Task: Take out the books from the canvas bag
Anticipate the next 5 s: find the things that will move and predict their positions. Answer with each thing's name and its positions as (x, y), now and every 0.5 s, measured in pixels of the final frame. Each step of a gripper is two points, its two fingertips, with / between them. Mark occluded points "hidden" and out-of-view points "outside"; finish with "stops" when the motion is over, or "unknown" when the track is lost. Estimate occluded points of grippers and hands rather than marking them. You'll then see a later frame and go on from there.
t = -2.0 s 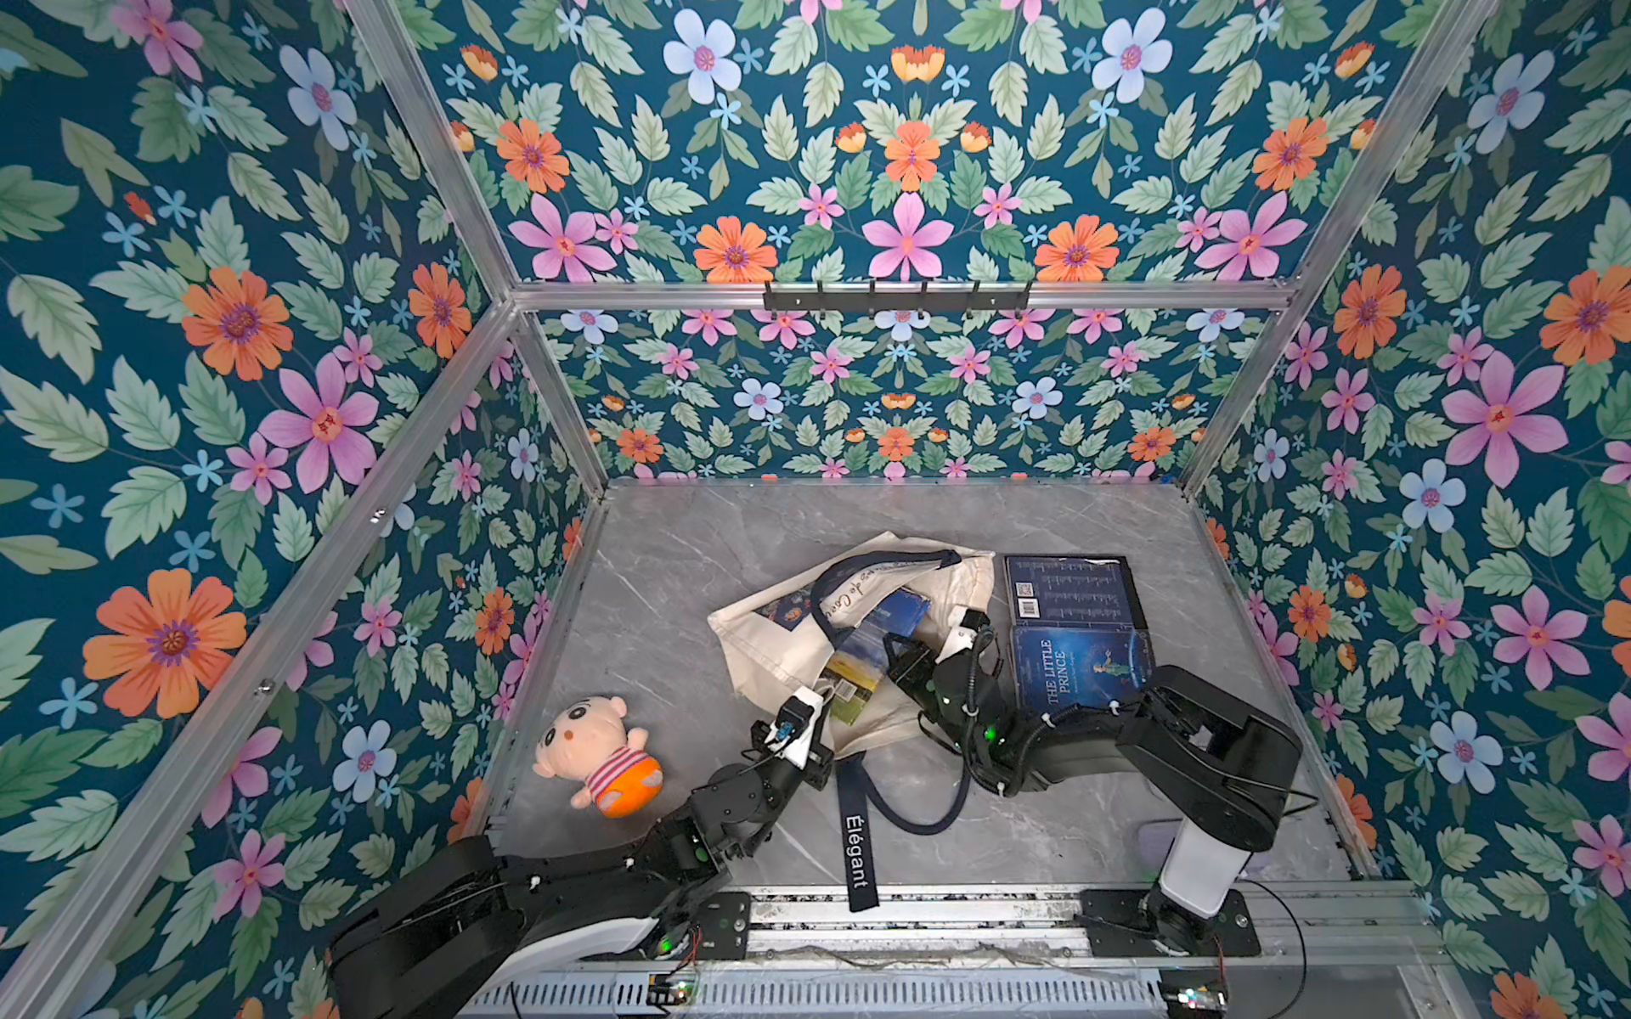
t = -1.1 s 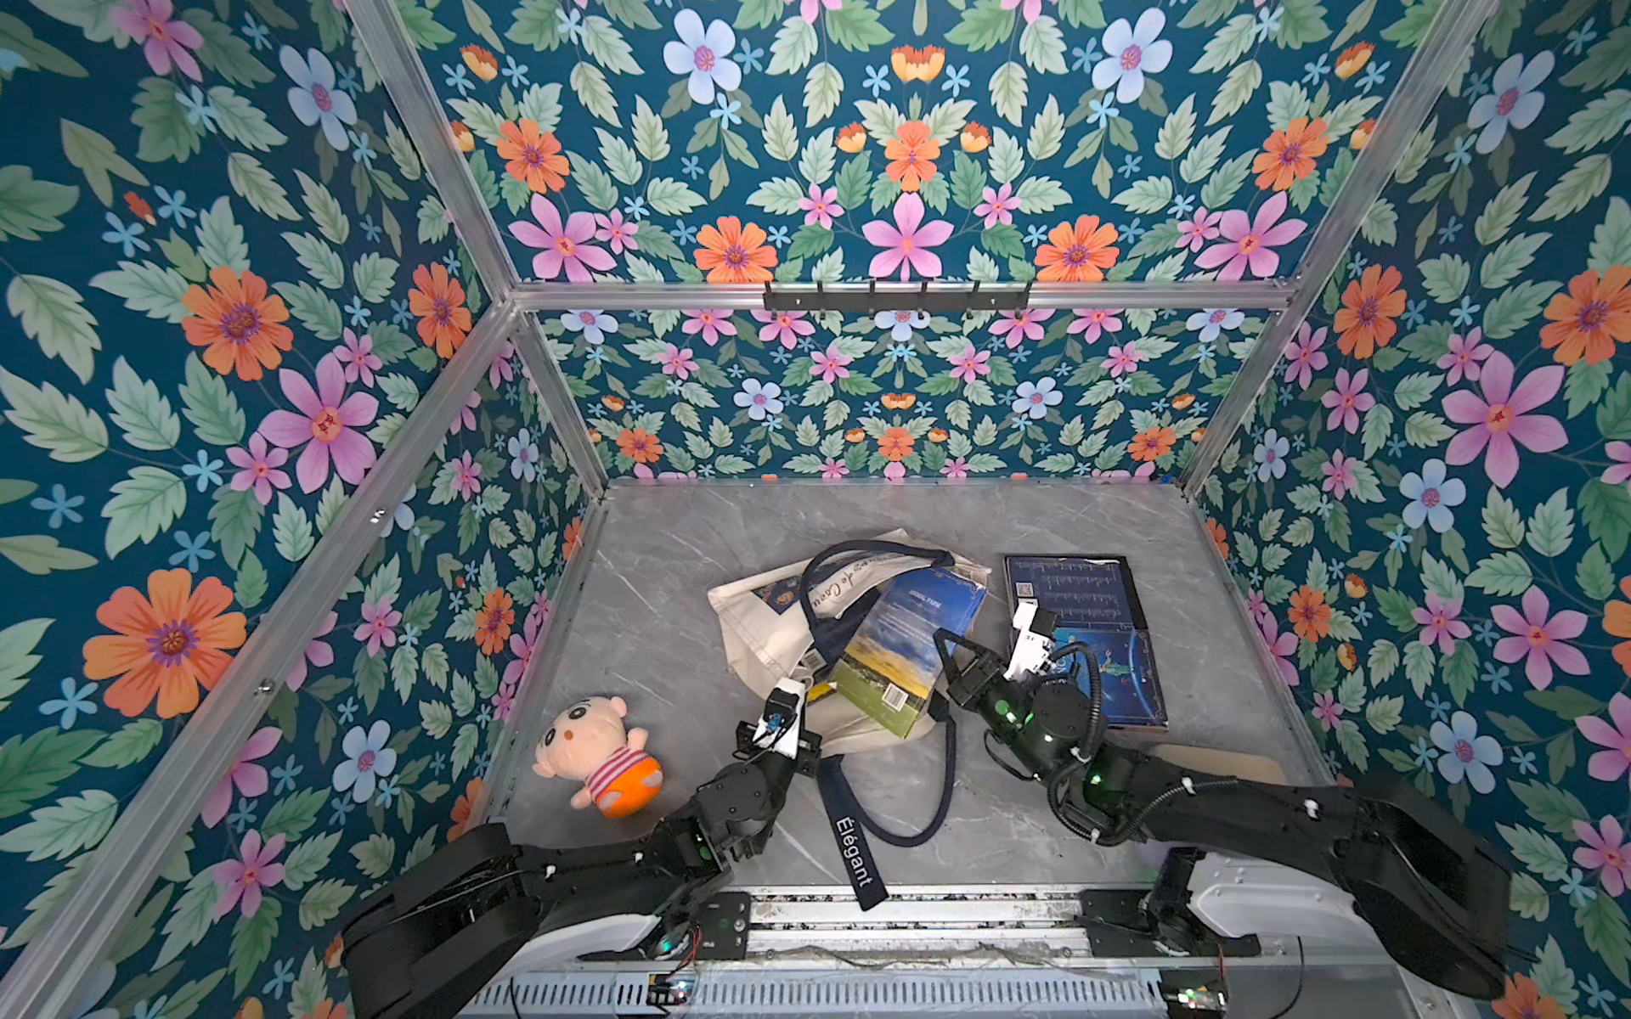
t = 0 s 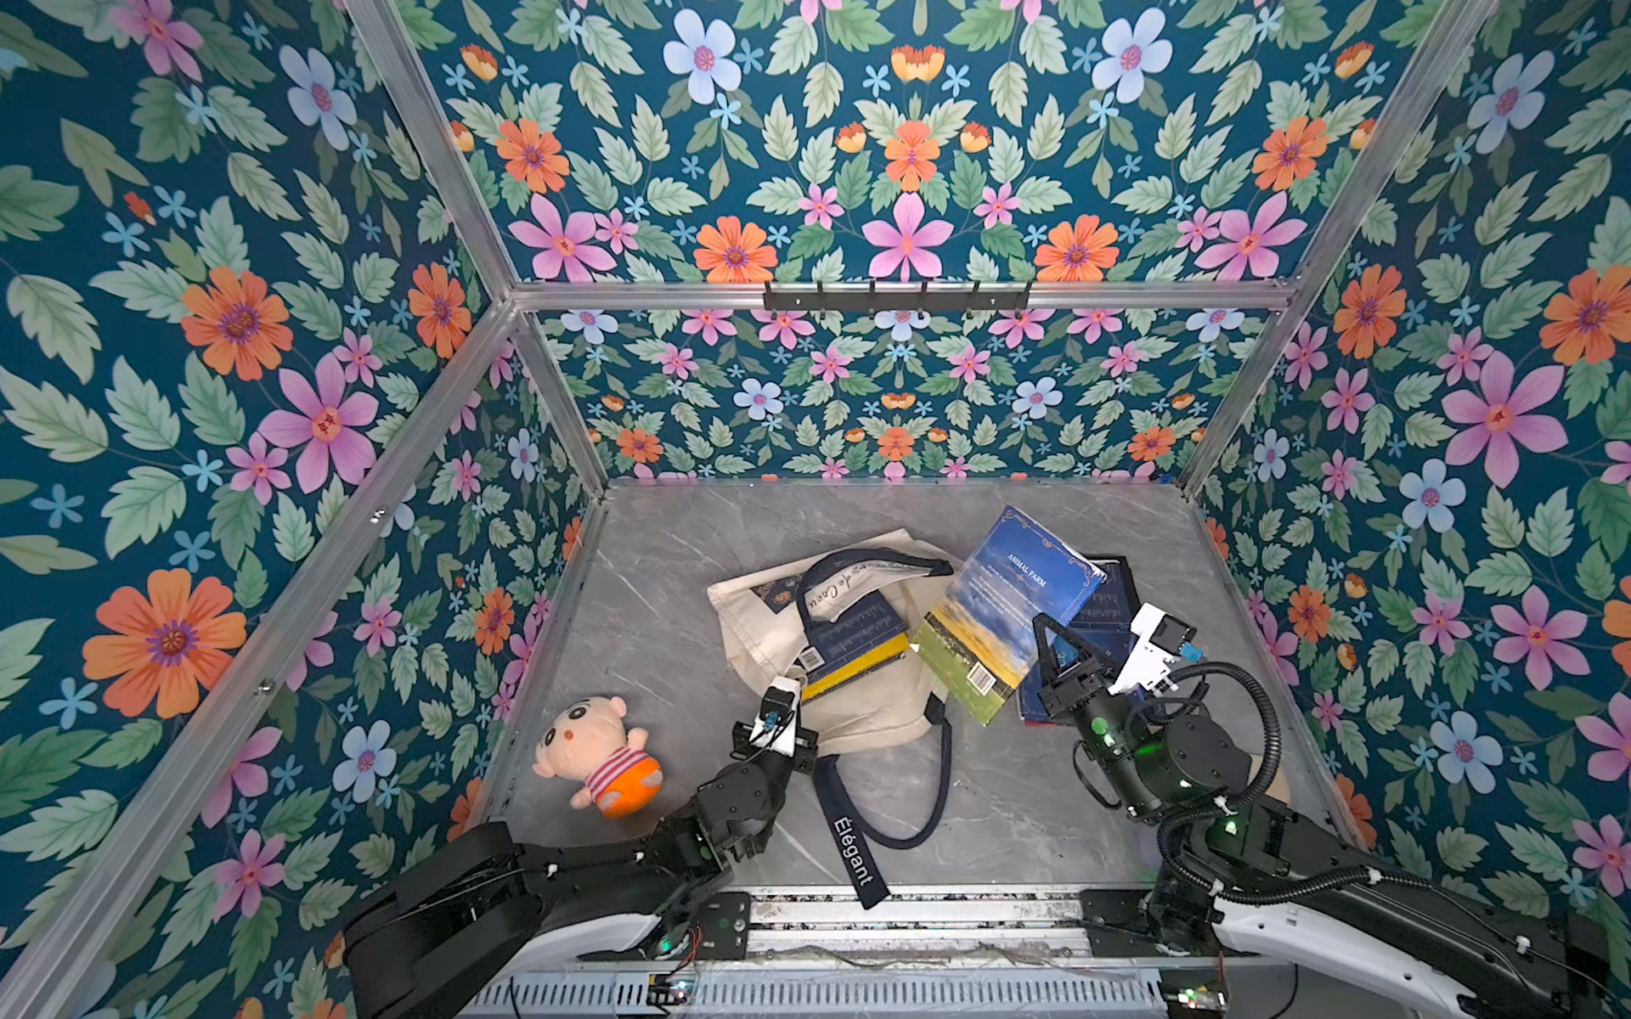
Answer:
blue and green landscape book: (1007, 611) (1068, 578) (1098, 571) (1096, 566) (1094, 561) (1087, 579) (1086, 588) stops
robot's right gripper: (1036, 617)/(1039, 618) (1092, 579)/(1095, 582) (1125, 575)/(1127, 578) (1131, 580)/(1134, 583) (1118, 557)/(1120, 561) (1110, 586)/(1111, 590) (1111, 602)/(1111, 606) (1112, 597)/(1113, 602) (1097, 595)/(1102, 619) (1093, 583)/(1101, 636) (1092, 563)/(1117, 616)

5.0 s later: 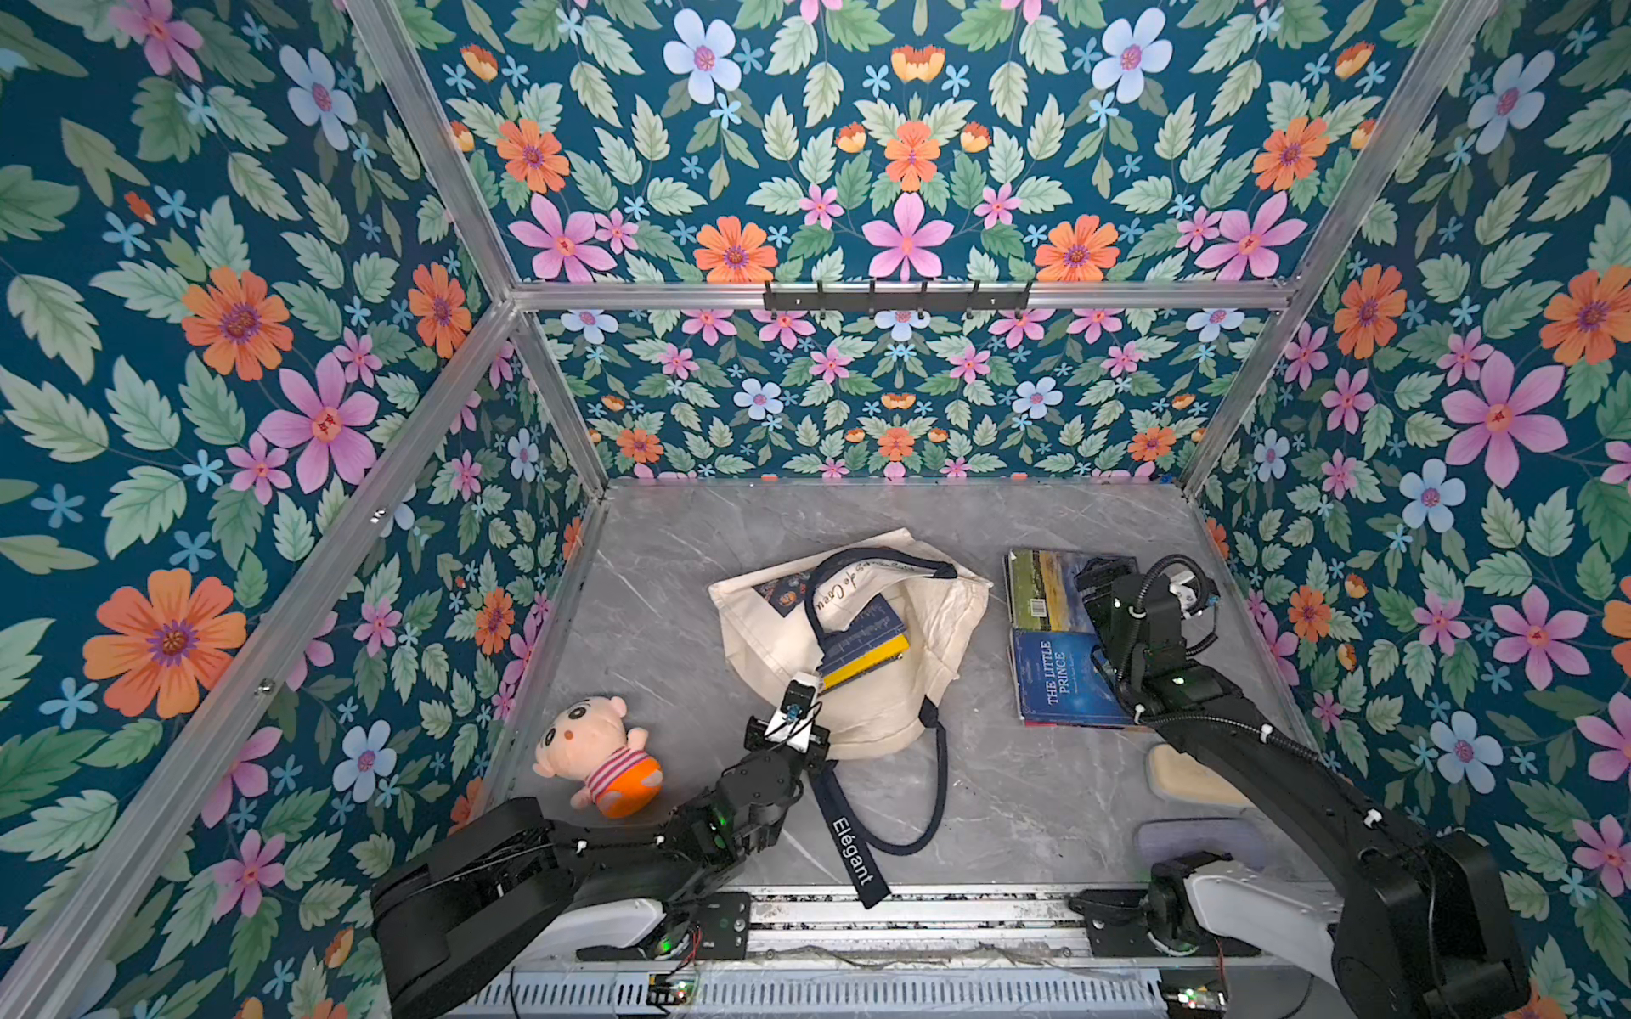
robot's left gripper: (806, 682)/(810, 684) (770, 666)/(838, 685) (770, 647)/(839, 666) (766, 608)/(843, 637) (825, 611)/(881, 664) (878, 625)/(917, 683) (884, 634)/(901, 664) (896, 618)/(897, 619) (886, 573)/(887, 574) (875, 573)/(876, 574) (862, 575)/(863, 575)
robot's right gripper: (1092, 563)/(1117, 616) (1053, 581)/(1096, 614) (1022, 606)/(1070, 627) (1030, 635)/(1076, 650) (1037, 641)/(1083, 656) (1040, 644)/(1085, 660) (1043, 642)/(1089, 659) (1032, 642)/(1076, 653) (947, 676)/(994, 672) (867, 680)/(917, 688) (841, 676)/(879, 690)

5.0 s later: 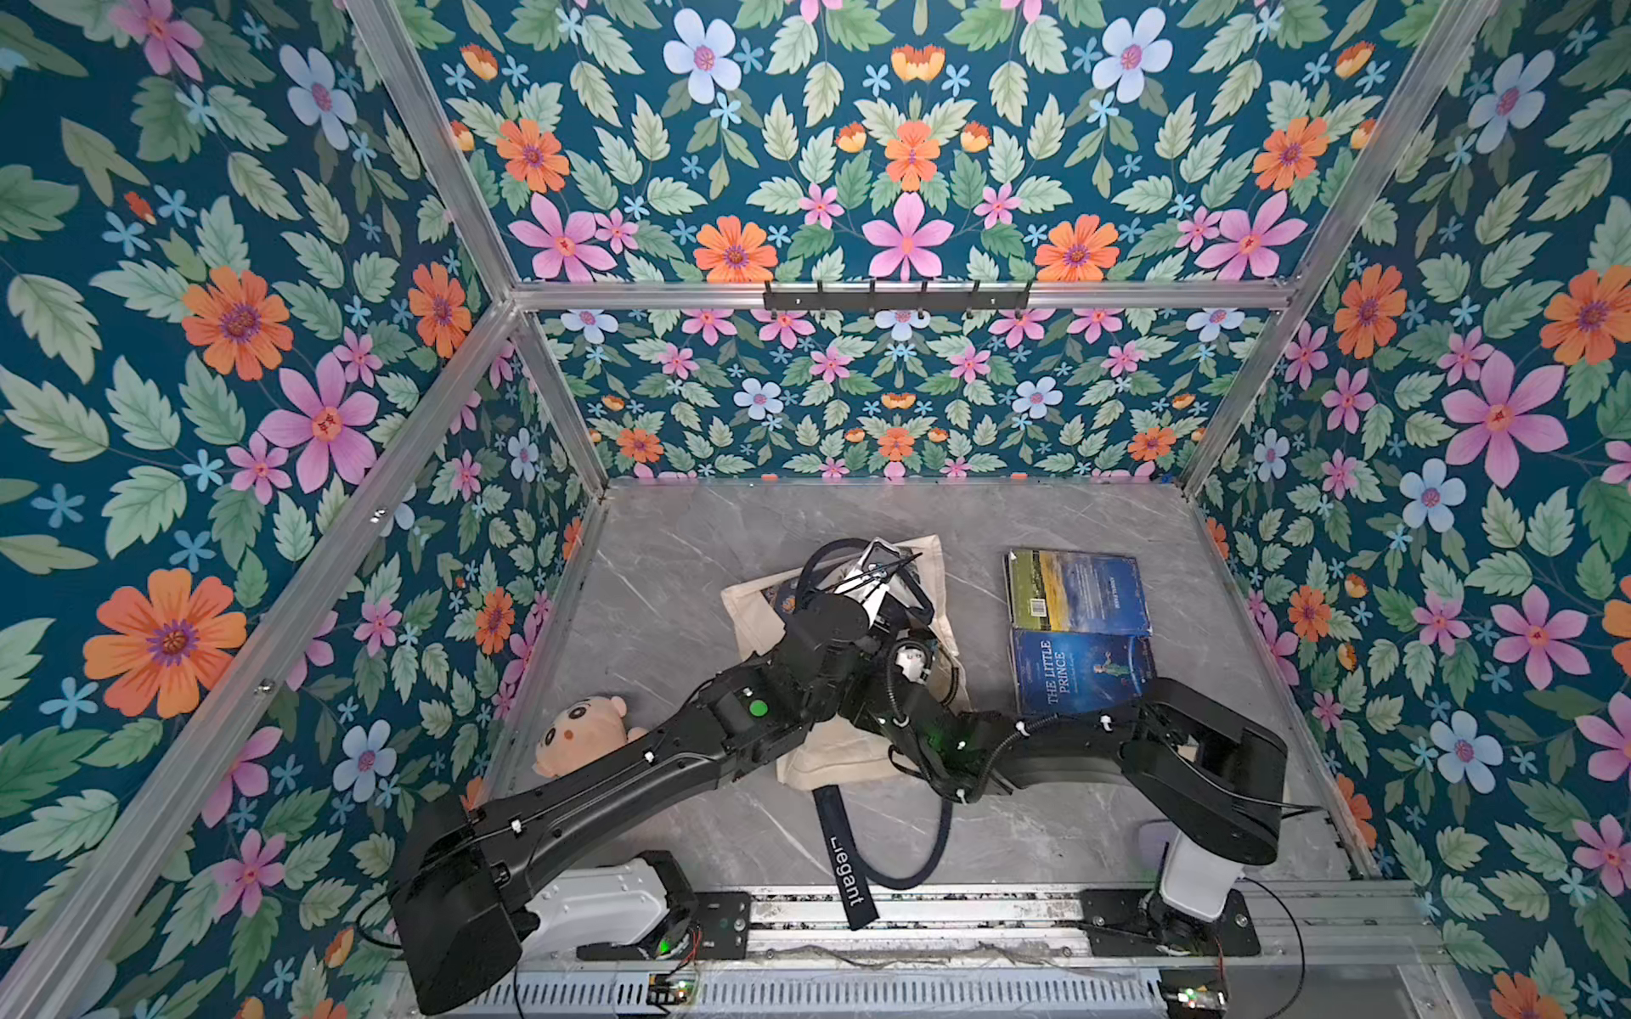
cream canvas bag: (844, 660) (844, 662) (844, 662) (841, 656) (844, 655) (849, 653) (862, 639) (865, 616) (861, 621) (861, 657) (861, 657)
robot's right gripper: (841, 676)/(879, 690) (843, 664)/(872, 683) (832, 646)/(861, 682) (842, 640)/(858, 669) (847, 637)/(863, 659) (822, 637)/(842, 676) (834, 624)/(852, 649) (850, 599)/(865, 619) (857, 579)/(869, 594) (837, 624)/(860, 648) (843, 668)/(869, 697)

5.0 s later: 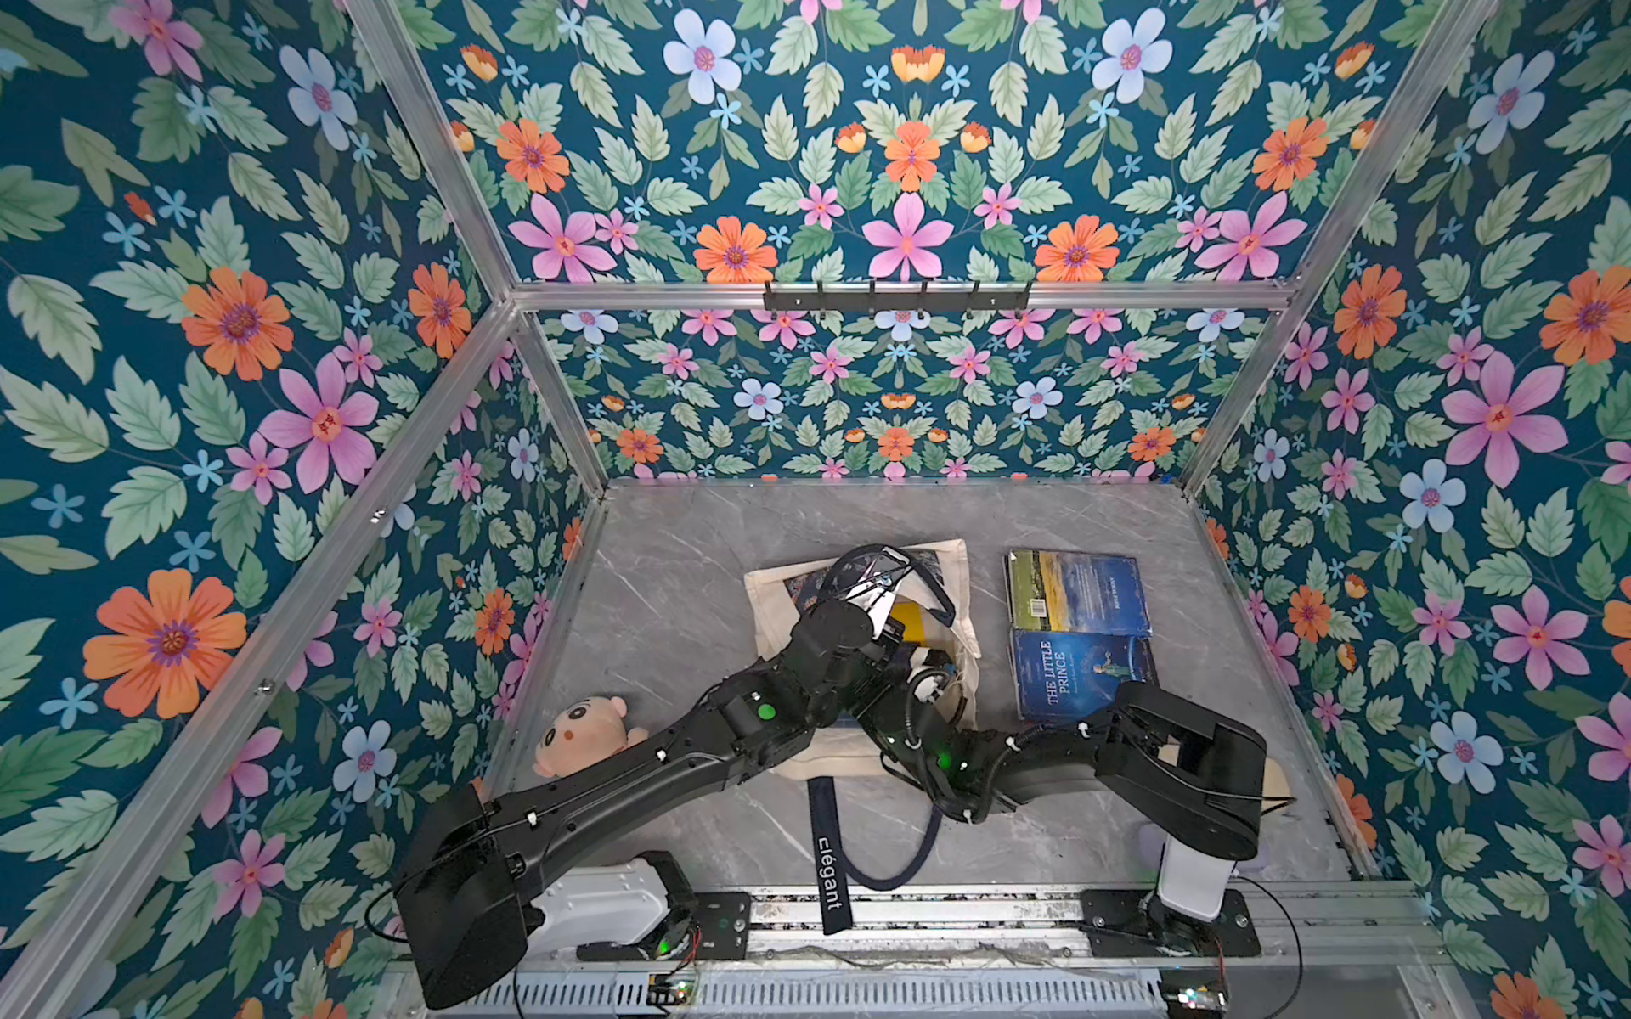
dark blue book: (861, 683) (864, 680) (864, 667) (864, 667) (861, 667) (861, 667) (872, 660) (935, 673) (1030, 666) (1081, 674) (1093, 680)
robot's right gripper: (843, 668)/(869, 697) (847, 702)/(873, 736) (856, 682)/(872, 702) (848, 647)/(862, 661) (825, 621)/(838, 634) (829, 625)/(832, 628) (849, 643)/(853, 645) (922, 673)/(925, 674) (1031, 674)/(1034, 675) (1089, 676)/(1093, 680) (1088, 688)/(1091, 692)

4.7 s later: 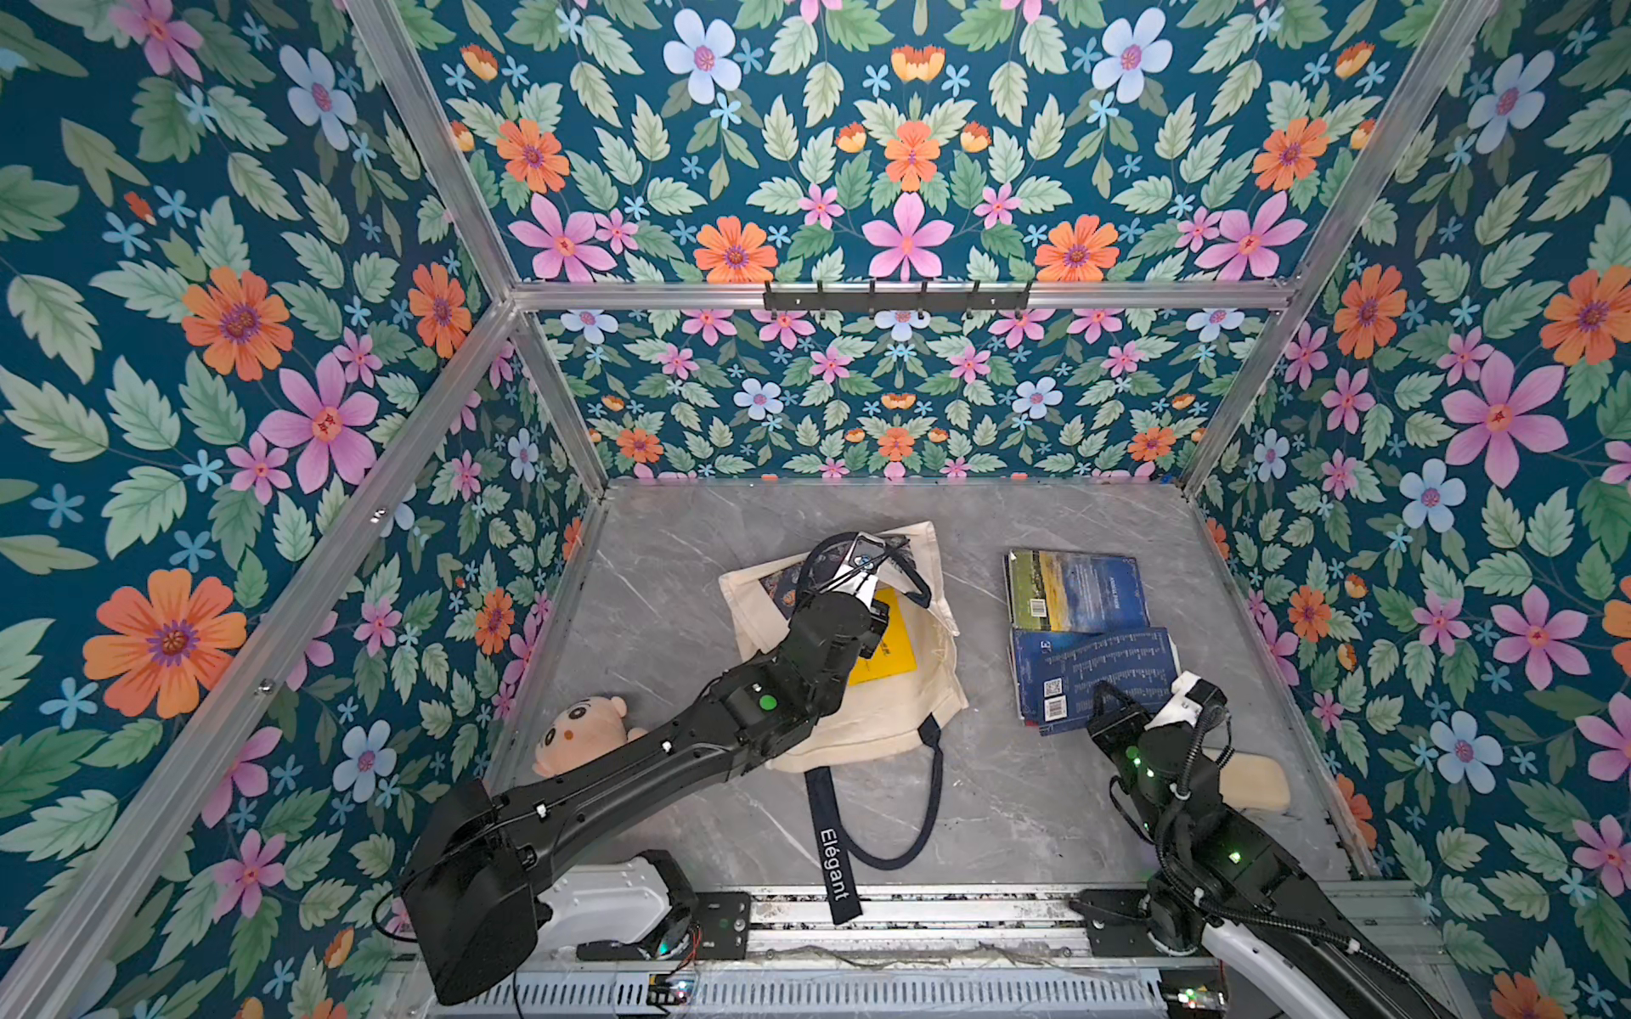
robot's right gripper: (1095, 686)/(1097, 690) (1086, 684)/(1088, 688) (1085, 686)/(1087, 690) (1088, 693)/(1093, 704) (1095, 699)/(1107, 729) (1091, 690)/(1107, 726) (1089, 678)/(1111, 731) (1103, 686)/(1129, 744) (1031, 675)/(1068, 719) (940, 700)/(983, 727) (873, 702)/(911, 724)

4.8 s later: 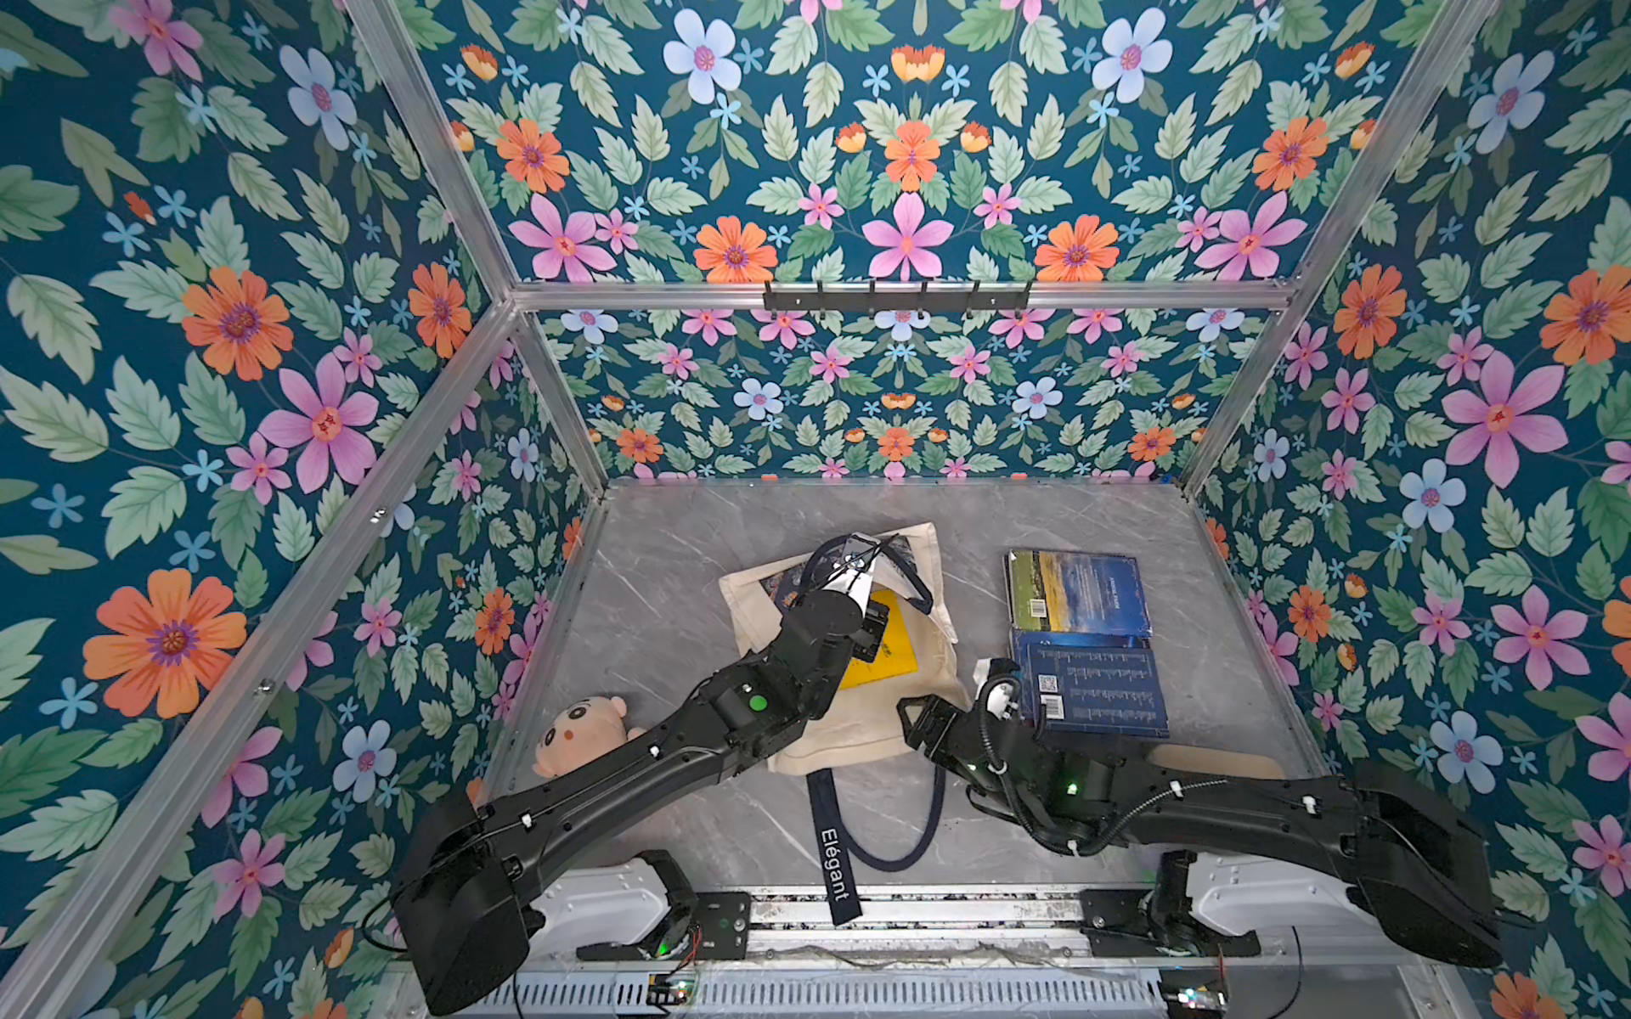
cream canvas bag: (844, 647) (838, 644) (833, 640) (828, 637) (828, 636) (826, 631) (820, 625) (822, 630) (825, 642) (818, 630) (815, 627)
yellow book: (854, 642) hidden hidden hidden hidden (841, 632) (835, 630) hidden (851, 652) (857, 658) (900, 653)
robot's right gripper: (901, 704)/(944, 729) (838, 690)/(876, 712) (830, 677)/(860, 700) (830, 656)/(849, 670) (827, 656)/(852, 674) (843, 645)/(855, 652) (834, 623)/(849, 633) (843, 639)/(848, 641) (856, 650)/(861, 651) (868, 658)/(873, 658) (913, 663)/(916, 663)

